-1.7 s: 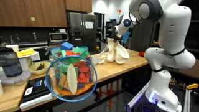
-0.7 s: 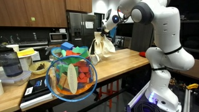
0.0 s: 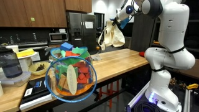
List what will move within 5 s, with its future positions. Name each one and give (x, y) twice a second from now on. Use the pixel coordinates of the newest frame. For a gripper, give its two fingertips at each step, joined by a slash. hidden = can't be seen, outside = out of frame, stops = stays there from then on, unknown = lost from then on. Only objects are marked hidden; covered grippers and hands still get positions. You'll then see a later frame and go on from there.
cream cloth tote bag: (113, 36) (111, 43) (109, 50) (107, 55) (105, 57) (107, 57) (117, 57) (127, 57) (122, 56) (104, 57) (99, 53)
gripper: (112, 24)/(112, 24) (114, 32)/(114, 32) (109, 43)/(109, 43) (95, 49)/(95, 50) (86, 51)/(86, 51) (101, 52)/(101, 52) (119, 51)/(119, 51) (128, 53)/(128, 53) (111, 56)/(111, 56) (95, 51)/(95, 51) (93, 41)/(93, 41)

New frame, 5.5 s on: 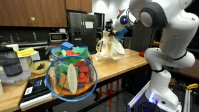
cream cloth tote bag: (111, 48) (108, 52) (106, 56) (110, 57) (119, 56) (128, 55) (124, 55) (113, 54) (112, 48) (125, 45) (129, 47)
gripper: (109, 35)/(109, 35) (122, 35)/(122, 35) (105, 42)/(105, 43) (98, 43)/(98, 43) (115, 42)/(115, 42) (132, 43)/(132, 43) (127, 50)/(126, 50) (110, 51)/(110, 51) (111, 36)/(111, 36) (128, 32)/(128, 32) (129, 36)/(129, 36)

